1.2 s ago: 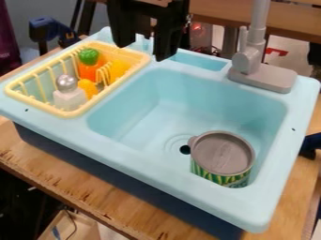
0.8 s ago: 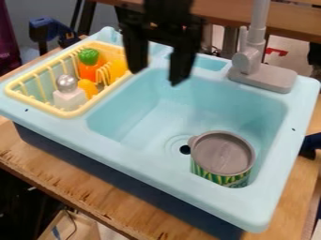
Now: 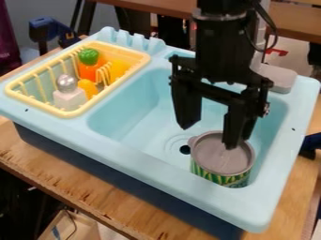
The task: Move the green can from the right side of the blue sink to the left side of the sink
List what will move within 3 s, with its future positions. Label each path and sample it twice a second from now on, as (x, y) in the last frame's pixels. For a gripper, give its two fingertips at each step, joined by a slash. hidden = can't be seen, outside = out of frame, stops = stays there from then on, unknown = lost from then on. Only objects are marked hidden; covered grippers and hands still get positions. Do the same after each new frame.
green bean can: (221, 162) (221, 162) (220, 162) (215, 160) (194, 152) (155, 137) (142, 130)
black robot gripper: (188, 126)/(233, 147) (194, 139)/(236, 158) (202, 151)/(240, 171) (201, 152)/(238, 177) (178, 142)/(213, 169) (135, 122)/(168, 147) (119, 119)/(152, 140)

